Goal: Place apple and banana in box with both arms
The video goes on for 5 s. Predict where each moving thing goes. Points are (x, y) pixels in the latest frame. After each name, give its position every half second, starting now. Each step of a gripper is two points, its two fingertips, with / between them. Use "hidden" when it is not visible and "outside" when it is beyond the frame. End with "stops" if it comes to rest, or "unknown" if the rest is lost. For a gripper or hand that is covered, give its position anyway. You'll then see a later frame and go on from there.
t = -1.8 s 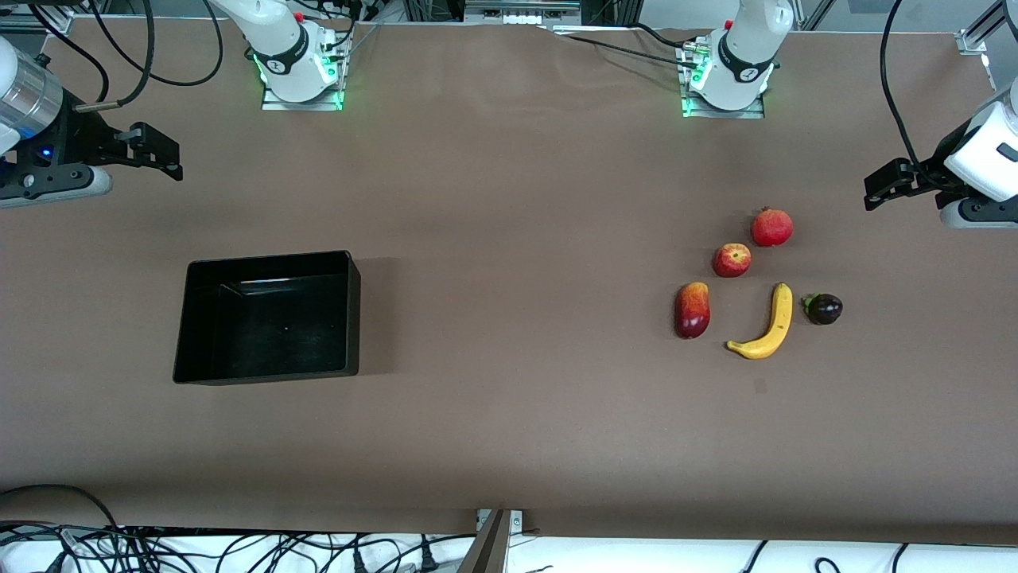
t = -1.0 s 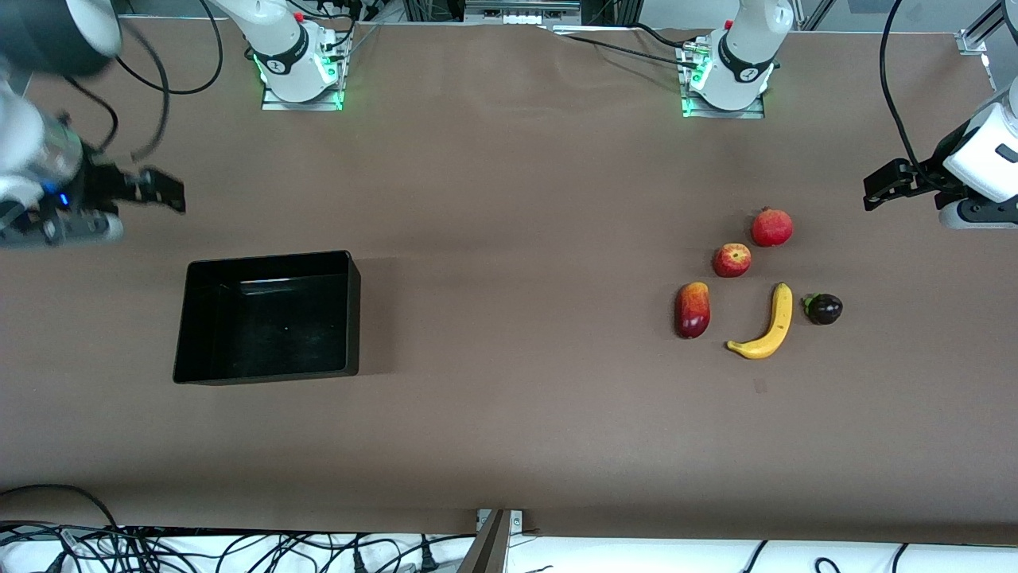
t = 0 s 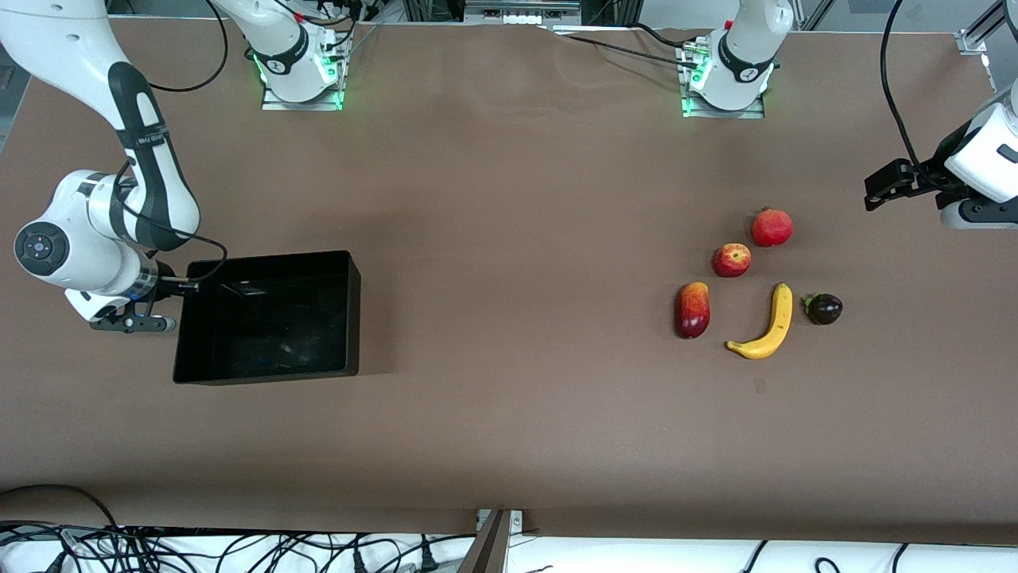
black box: (267, 317) (323, 323) (378, 328) (475, 323) (571, 315) (584, 317) stops
red-yellow apple: (732, 259) (732, 259) (732, 259) (732, 259) (732, 259) (732, 259) (732, 259) (732, 259) (732, 259) (739, 259) (682, 278)
robot's left gripper: (869, 205)/(934, 204) (868, 205)/(934, 204) (868, 206)/(934, 204) (868, 206)/(934, 205) (860, 213)/(924, 211) (823, 236)/(879, 236) (750, 257)/(796, 255) (724, 267)/(765, 265) (715, 263)/(748, 262) (724, 263)/(755, 262) (654, 280)/(687, 269)
robot's right gripper: (171, 292)/(211, 294) (198, 300)/(205, 300) (265, 312)/(268, 312) (428, 297)/(431, 297) (488, 287)/(490, 287) (506, 288)/(509, 288) (477, 300)/(507, 303) (314, 275)/(368, 280) (180, 197)/(234, 196) (154, 178)/(213, 177) (138, 187)/(199, 188)

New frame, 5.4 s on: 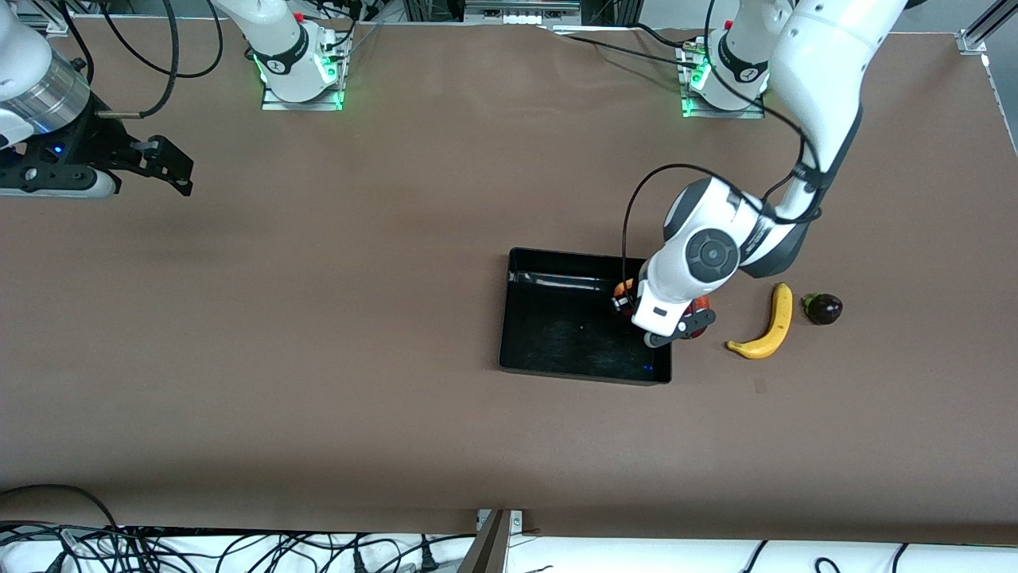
yellow banana: (770, 328) (770, 328) (770, 328) (770, 328) (770, 328) (769, 328) (765, 320) (710, 309) (598, 311) (569, 318) (560, 325)
robot's left gripper: (617, 306)/(645, 294) (604, 299)/(634, 285) (644, 307)/(686, 287) (761, 324)/(811, 327) (770, 329)/(813, 345) (758, 323)/(789, 336) (769, 326)/(784, 330) (714, 306)/(732, 304) (592, 316)/(608, 314) (567, 316)/(586, 314) (606, 331)/(651, 321)
robot's right gripper: (122, 190)/(186, 193) (130, 195)/(193, 199) (132, 191)/(194, 195) (138, 190)/(199, 194) (145, 190)/(205, 192) stops

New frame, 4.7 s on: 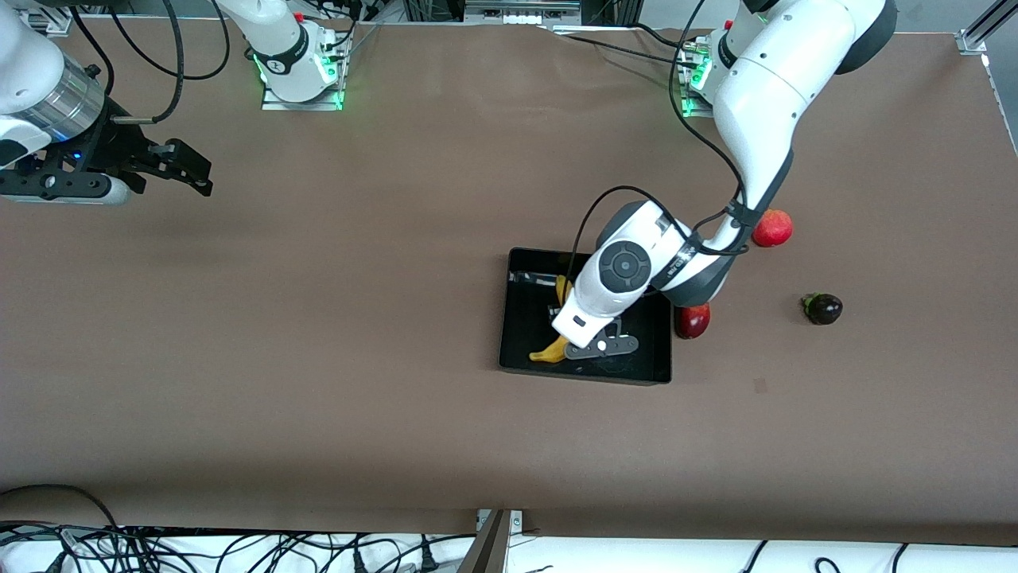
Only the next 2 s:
robot's left gripper: (561, 321)/(591, 317) (667, 326)/(717, 316) (833, 293)/(894, 290) (858, 233)/(923, 233) (851, 214)/(915, 214)

